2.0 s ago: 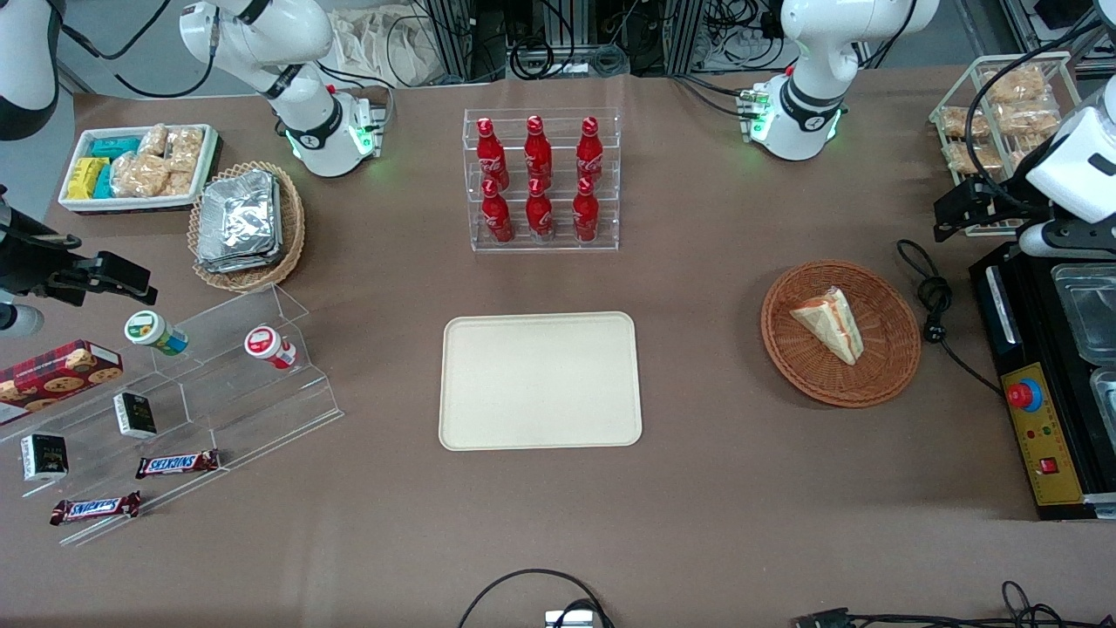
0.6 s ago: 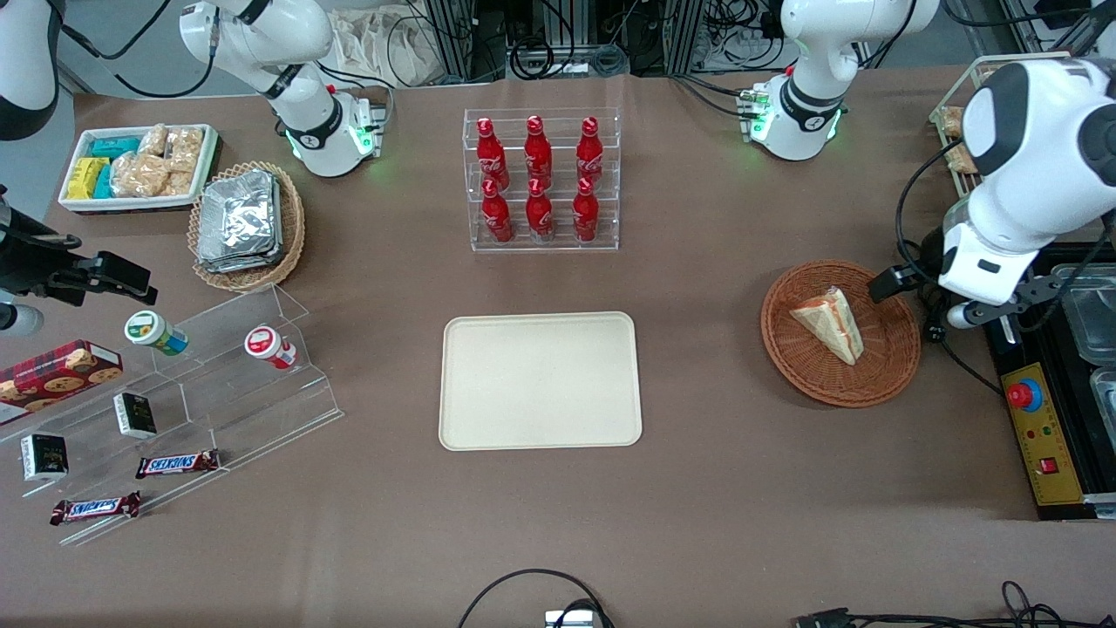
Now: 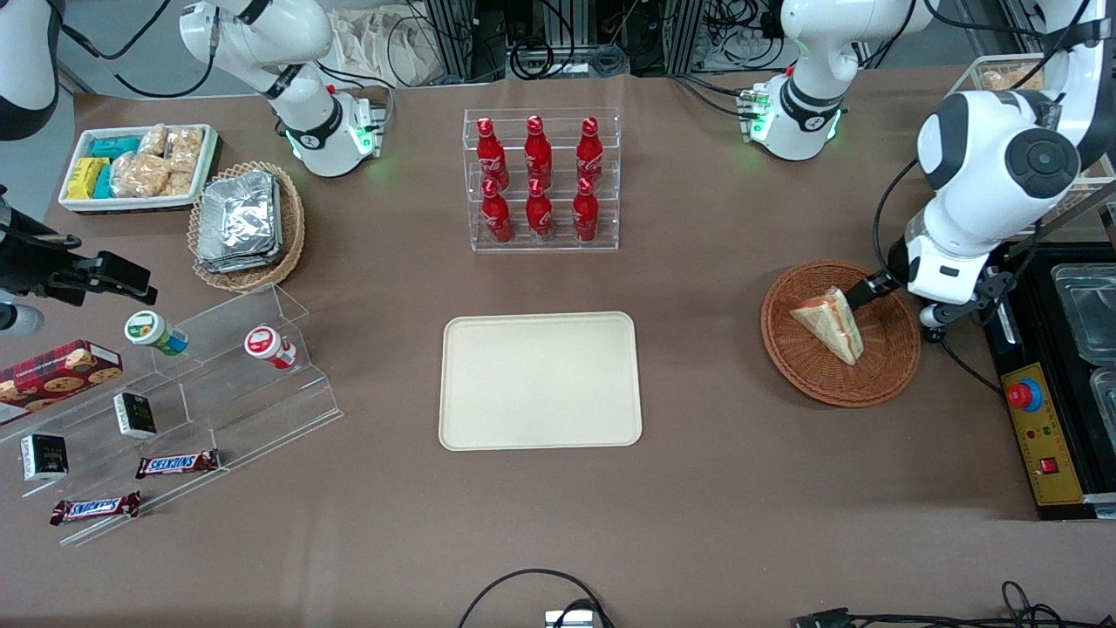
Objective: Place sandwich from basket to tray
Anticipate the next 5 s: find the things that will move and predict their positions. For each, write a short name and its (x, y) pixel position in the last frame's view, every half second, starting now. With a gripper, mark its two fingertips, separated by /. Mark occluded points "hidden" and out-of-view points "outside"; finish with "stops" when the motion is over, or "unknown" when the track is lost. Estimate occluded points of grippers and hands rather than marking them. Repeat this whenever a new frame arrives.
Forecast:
wrapped triangular sandwich: (830, 324) (830, 324) (830, 324) (830, 324) (830, 326) (830, 326) (835, 321) (846, 321) (821, 331) (772, 352) (719, 371)
gripper: (853, 305)/(897, 282) (838, 313)/(877, 289) (826, 322)/(862, 298) (816, 328)/(850, 304) (814, 327)/(841, 309) (817, 322)/(827, 316) (828, 306)/(840, 303) (843, 301)/(858, 303) (816, 305)/(832, 308) (767, 322)/(783, 325) (707, 337)/(722, 339)

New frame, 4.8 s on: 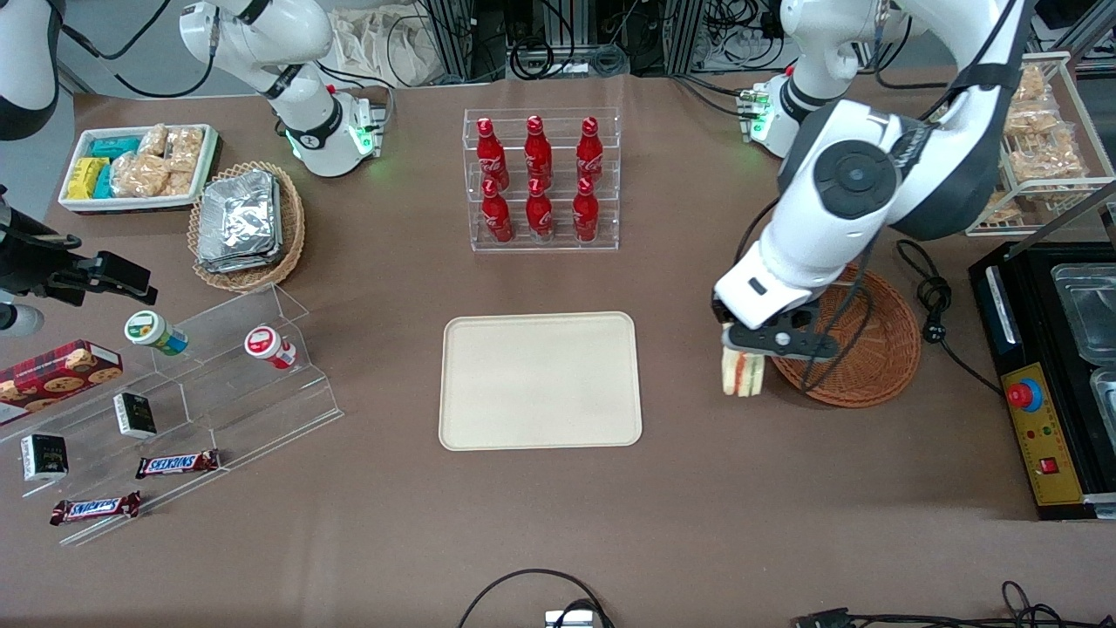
wrapped triangular sandwich: (743, 363) (693, 380) (666, 385) (634, 383) (609, 386) (603, 383) (602, 379) (603, 375) (603, 373) (603, 373) hidden
gripper: (737, 329)/(752, 331) (686, 343)/(700, 345) (662, 347)/(675, 349) (629, 344)/(641, 346) (605, 356)/(617, 358) (595, 361)/(607, 362) (594, 360)/(605, 361) (596, 361)/(609, 363) (590, 360)/(614, 363) (578, 366)/(623, 370) (601, 384)/(653, 383)

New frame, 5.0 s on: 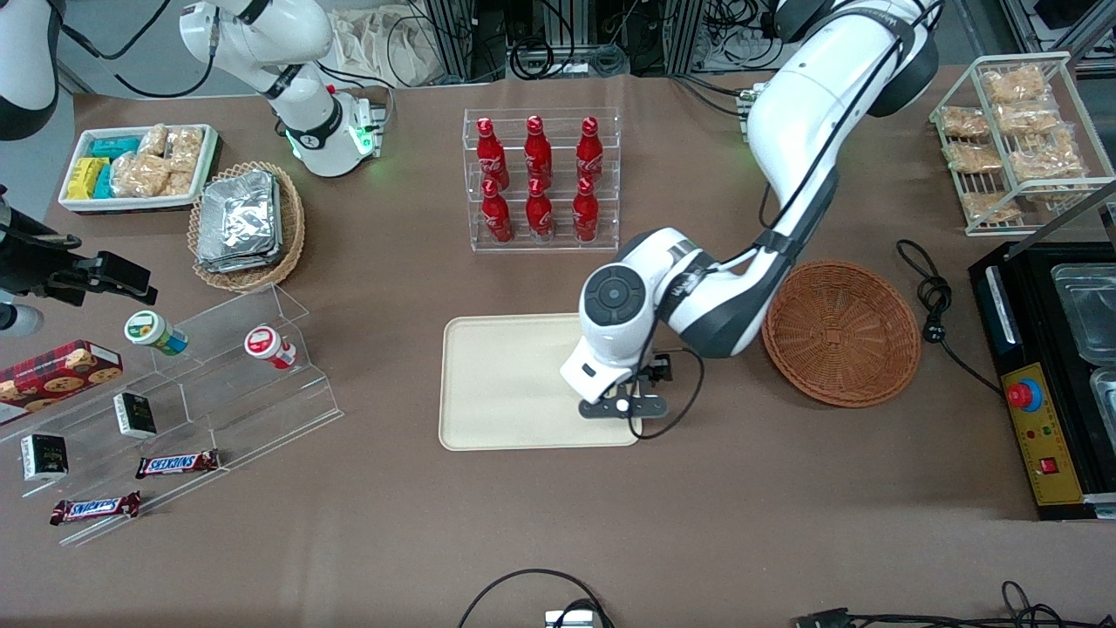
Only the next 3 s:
gripper: (600, 384)/(651, 382) (674, 415)/(733, 401) (777, 415)/(842, 397) (861, 396)/(931, 383) (919, 371)/(997, 363) (990, 341)/(1074, 340) (978, 302)/(1061, 306)

